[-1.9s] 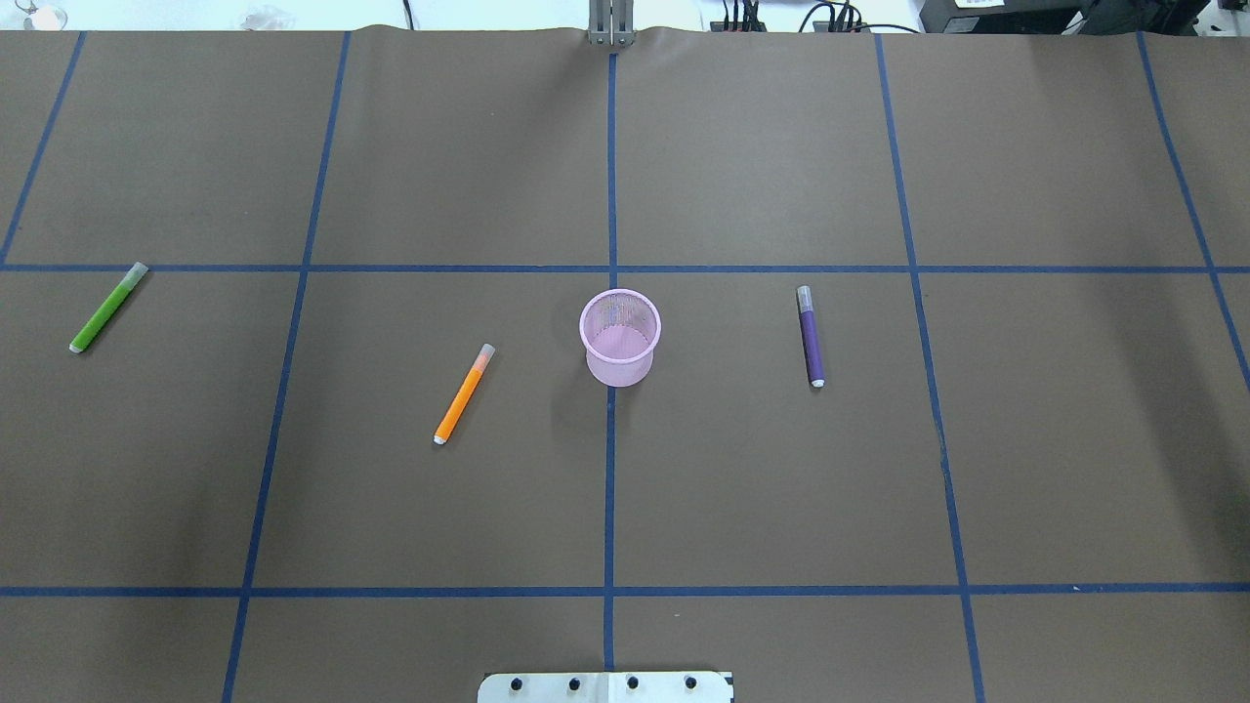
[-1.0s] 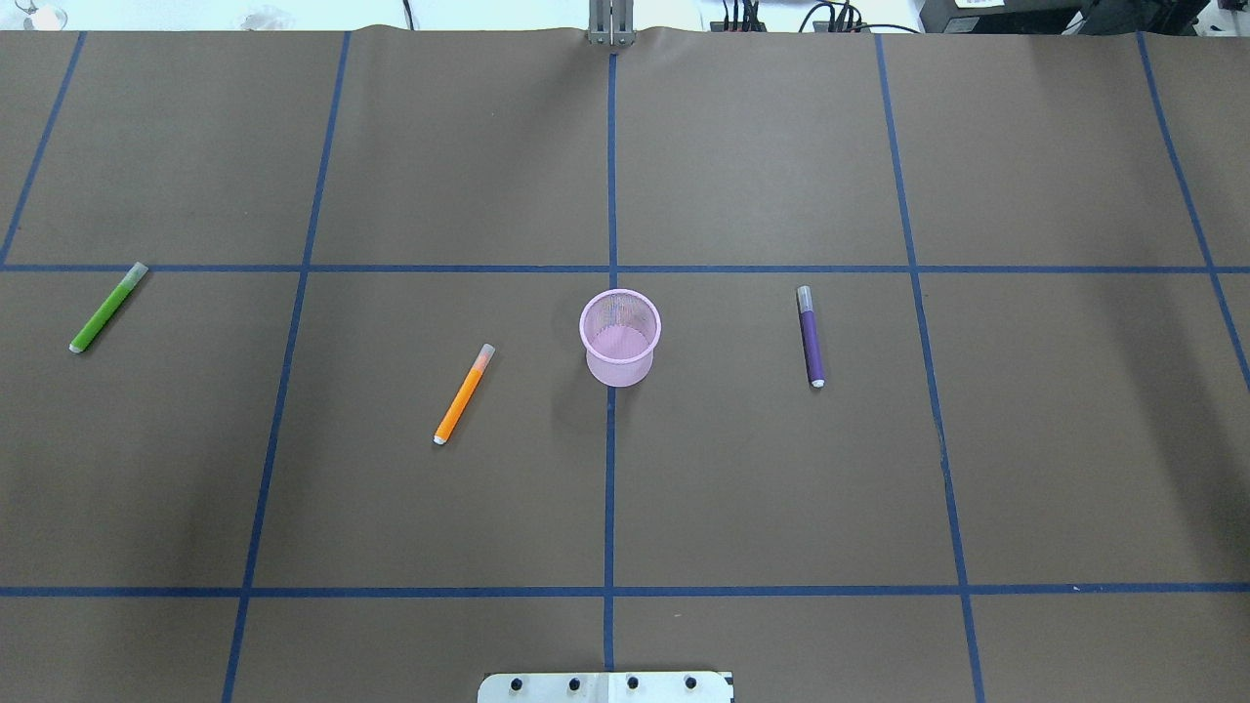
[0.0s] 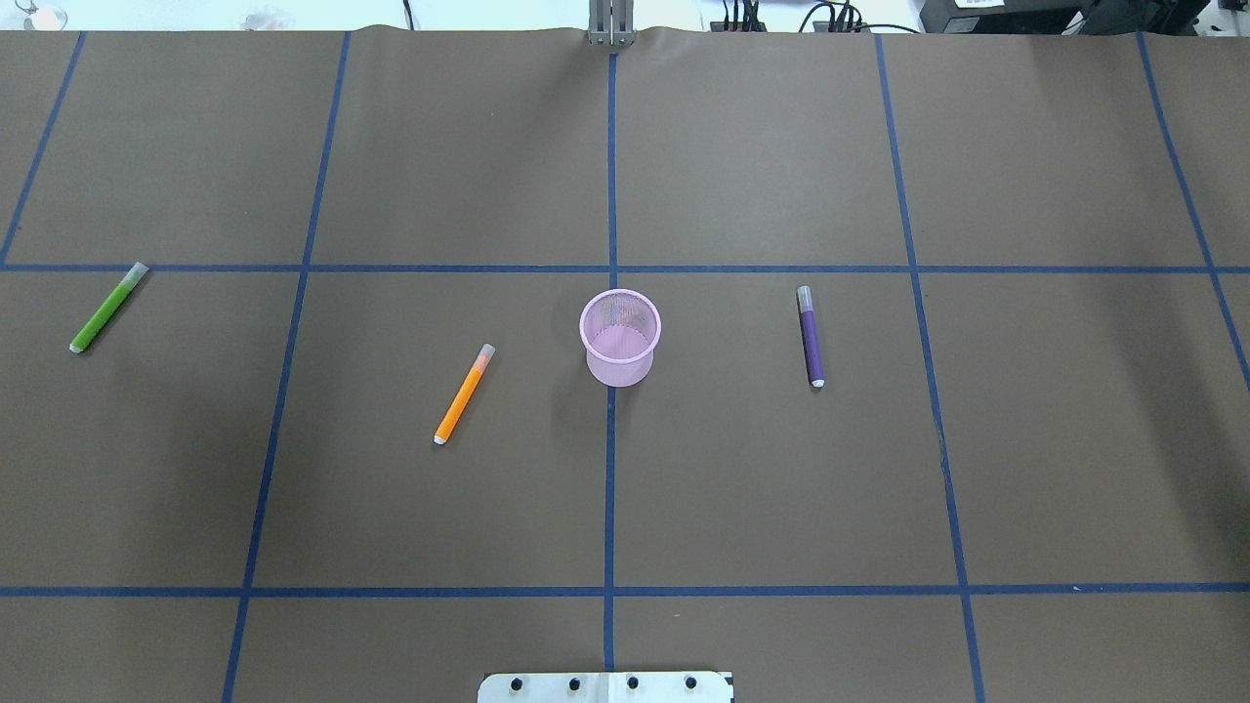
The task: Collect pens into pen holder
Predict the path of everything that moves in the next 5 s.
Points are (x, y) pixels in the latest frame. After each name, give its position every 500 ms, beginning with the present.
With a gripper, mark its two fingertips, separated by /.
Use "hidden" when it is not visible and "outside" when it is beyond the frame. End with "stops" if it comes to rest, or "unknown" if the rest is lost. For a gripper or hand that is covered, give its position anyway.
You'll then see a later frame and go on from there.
robot's left gripper: outside outside/(50, 272) (42, 265)/(103, 287) (77, 270)/(133, 291) (98, 278)/(138, 293) (103, 282)/(137, 296) (117, 287)/(128, 292) (121, 290)/(126, 292) (123, 293)/(131, 296) (102, 279)/(149, 298) (103, 277)/(152, 296)

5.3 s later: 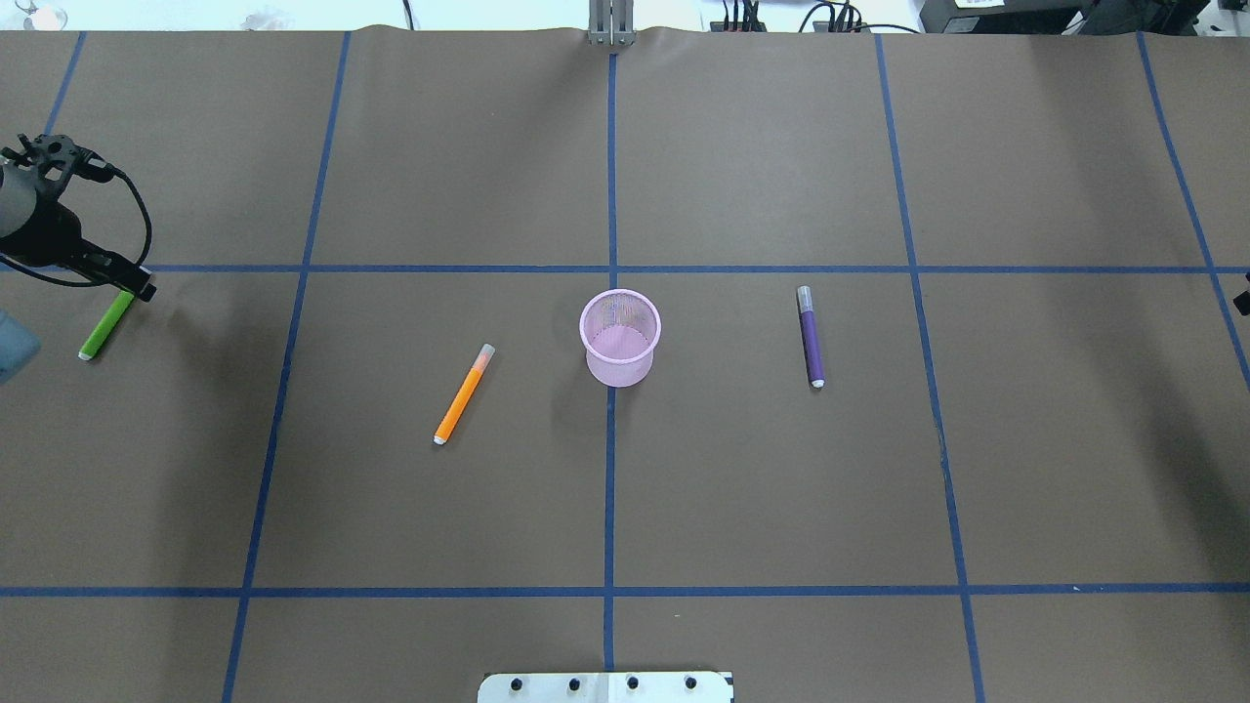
green pen: (115, 314) (115, 314) (115, 314) (115, 314) (115, 314) (118, 312) (128, 294) (166, 249) (203, 212) (241, 175) (263, 158)
robot's left gripper: (103, 277)/(152, 296) (103, 279)/(151, 297) (108, 283)/(151, 300) (112, 290)/(149, 303) (119, 294)/(144, 303) (128, 296)/(139, 300) (141, 276)/(152, 280) (174, 229)/(187, 232) (216, 188)/(230, 189) (244, 157)/(259, 156) (273, 130)/(289, 129)
robot's right gripper: (1240, 312)/outside (1230, 303)/outside (1226, 305)/outside (1224, 303)/outside (1224, 303)/outside (1224, 304)/outside (1228, 308)/outside (1238, 323)/outside (1246, 329)/outside outside outside

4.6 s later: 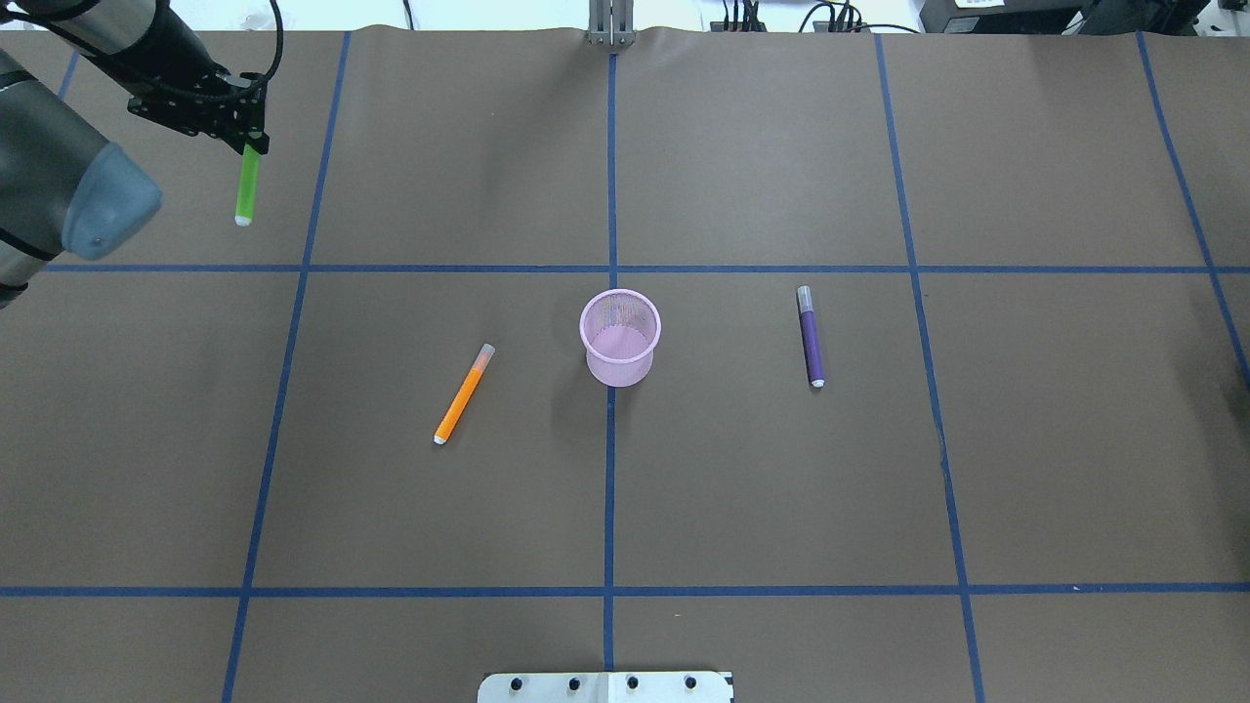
green pen: (250, 166) (267, 155) (277, 148) (277, 149) (275, 150) (274, 150) (272, 150) (270, 150) (271, 150) stops
robot's left gripper: (252, 148)/(268, 147) (275, 129)/(290, 128) stops

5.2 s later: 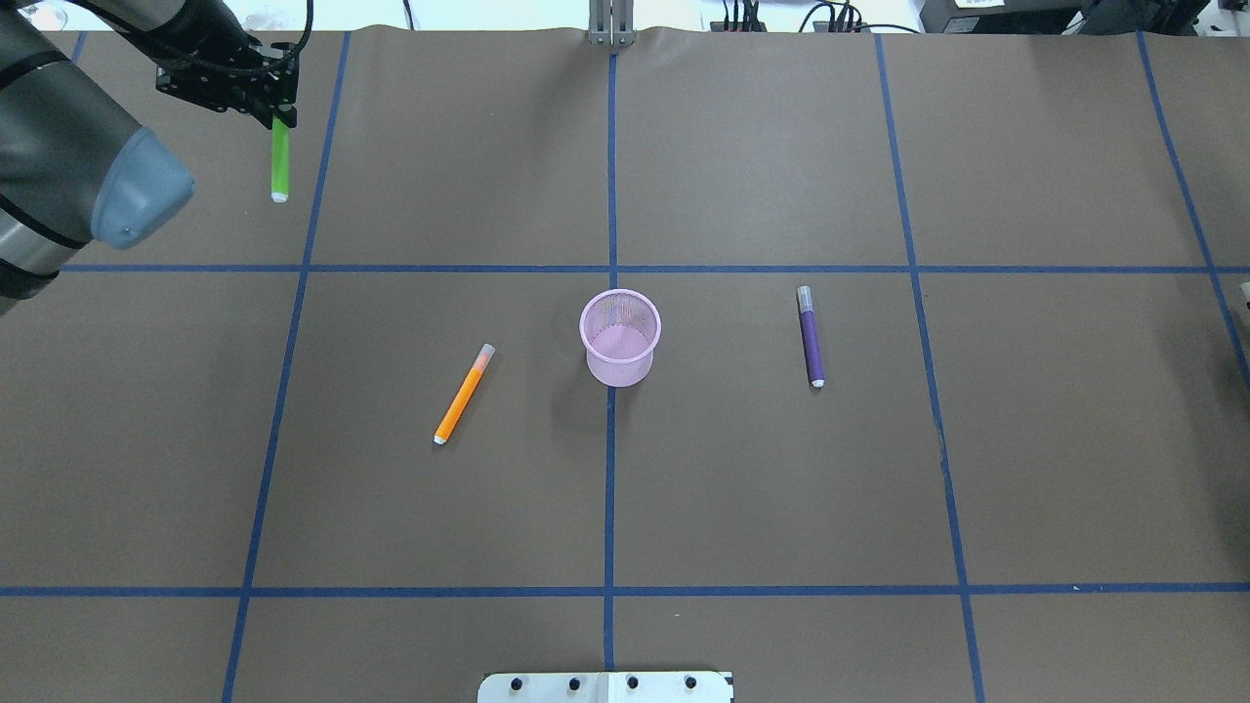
green pen: (281, 145) (390, 176) (494, 208) (558, 238) (593, 254) (607, 282) (614, 312) (617, 322) stops
yellow pen: (1248, 312) (1248, 273) (1247, 236) (1239, 213) (1232, 199) (1227, 193) (1213, 186) (1167, 170) (1096, 173) (1041, 177) (975, 185)
robot's left gripper: (279, 122)/(295, 120) (361, 143)/(377, 140) (485, 183)/(500, 178) (558, 235)/(574, 231) (585, 232)/(601, 227) (595, 254)/(609, 250) (591, 270)/(624, 262) (570, 268)/(652, 259) (494, 310)/(569, 318) (465, 329)/(533, 347) (457, 342)/(518, 360)
robot's right gripper: outside outside (1238, 222)/(1248, 222) (1222, 192)/(1234, 192) (1213, 175)/(1225, 176) (1208, 172)/(1220, 172) (1200, 164)/(1212, 165) (1150, 147)/(1163, 148) (1079, 146)/(1091, 148) (1029, 153)/(1041, 156) (956, 160)/(969, 163)

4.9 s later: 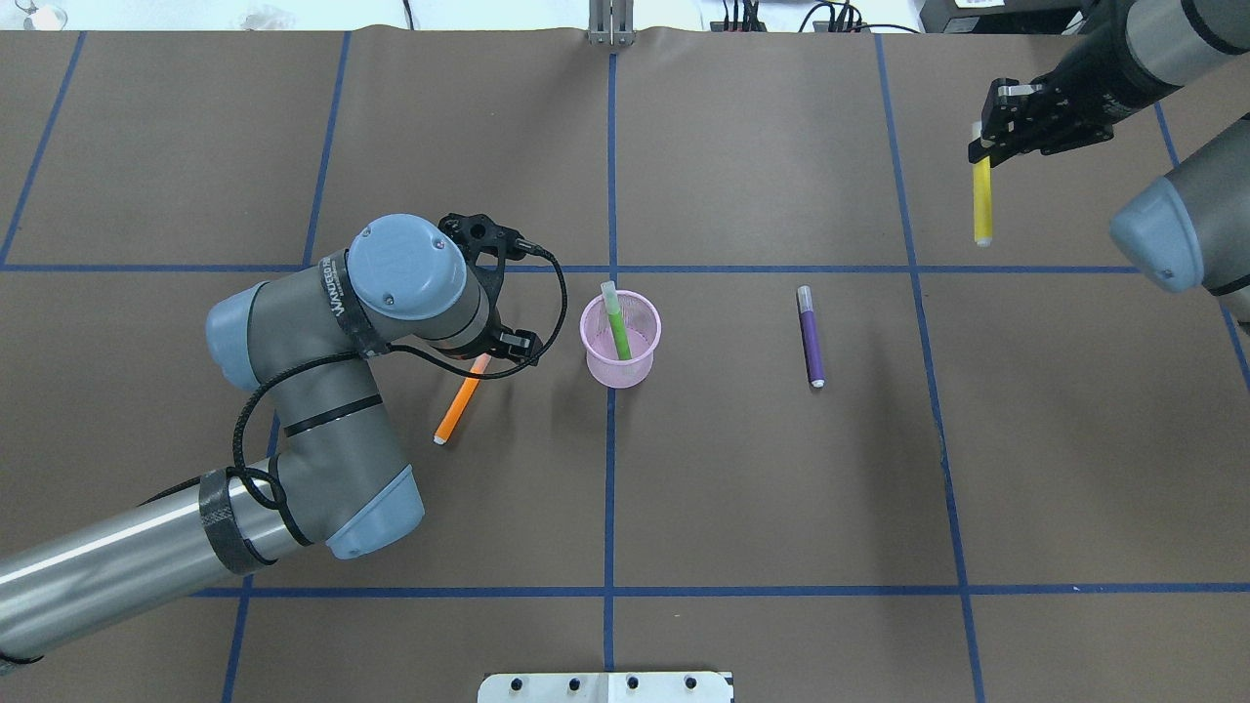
orange pen: (465, 394) (465, 394) (465, 394) (465, 394) (472, 400) (473, 387) (459, 327) (435, 268) (408, 212) (392, 167) (380, 144)
yellow pen: (980, 184) (958, 188) (939, 192) (927, 194) (919, 197) (910, 194) (837, 192) (755, 205) (674, 224) (638, 243) (629, 277)
robot's left gripper: (458, 339)/(520, 357) (458, 352)/(516, 370) (459, 364)/(511, 379) (462, 373)/(505, 385) (473, 378)/(496, 385) (480, 370)/(492, 374) (463, 306)/(476, 309) (437, 242)/(450, 244) (411, 188)/(425, 188) (396, 143)/(410, 143) (382, 118)/(397, 118)
robot's right gripper: (968, 159)/(981, 162) (934, 164)/(947, 167) (928, 168)/(941, 170) (913, 169)/(926, 172) (906, 173)/(919, 176) (899, 169)/(912, 172) (833, 167)/(846, 170) (739, 176)/(753, 180) (666, 193)/(680, 196) (630, 216)/(645, 217) (621, 241)/(636, 241)

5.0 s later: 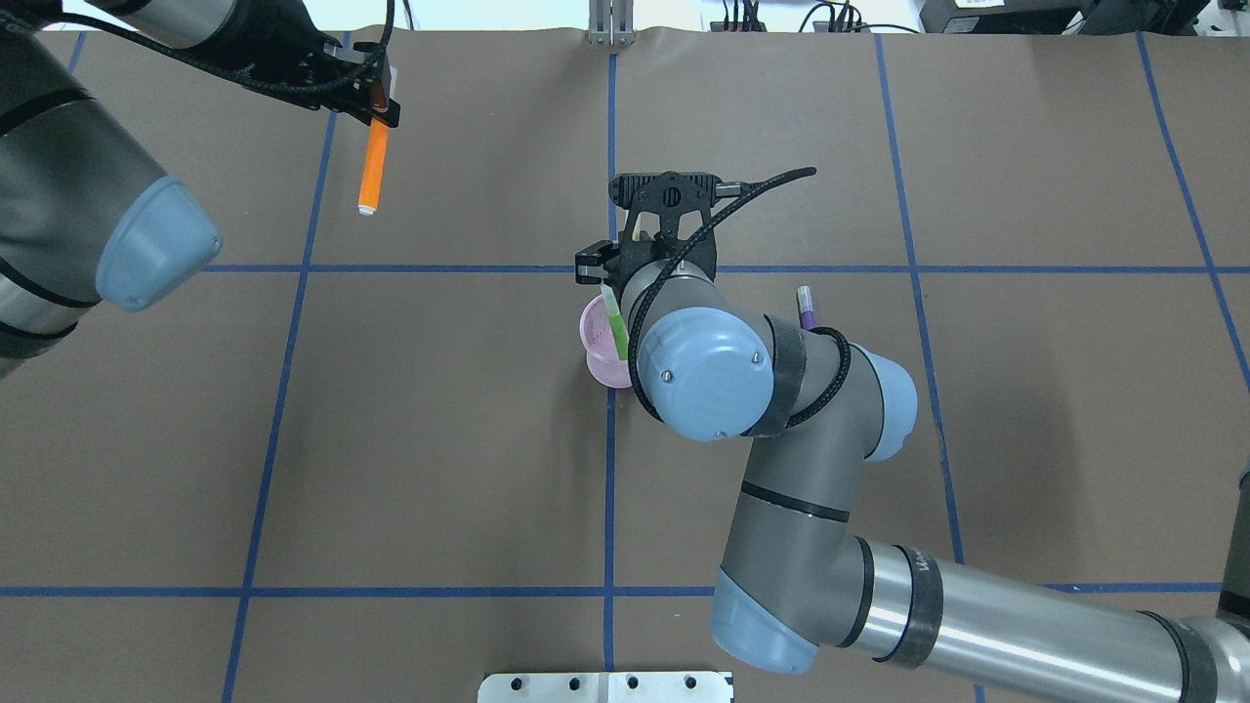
orange pen: (379, 143) (379, 143) (384, 117) (414, 115) (464, 142) (513, 169) (569, 211) (616, 227) (631, 239) (630, 248) (629, 252)
yellow pen: (629, 279) (620, 308) (616, 324) stops
robot's left gripper: (382, 118)/(397, 118) (383, 120)/(398, 120) (385, 106)/(400, 105) (403, 41)/(419, 37) (483, 108)/(499, 104) (507, 145)/(524, 141) (561, 182)/(578, 183) (615, 203)/(630, 206) (631, 214)/(645, 218) (631, 226)/(644, 230) (629, 231)/(642, 235)
robot's right gripper: (621, 242)/(636, 241) (616, 262)/(633, 261) (583, 271)/(660, 265) (622, 234)/(702, 234) (713, 217)/(789, 226) (758, 240)/(833, 244) (763, 244)/(837, 246) (764, 245)/(838, 247) (765, 246)/(839, 248) (766, 248)/(839, 250) (772, 260)/(842, 262)

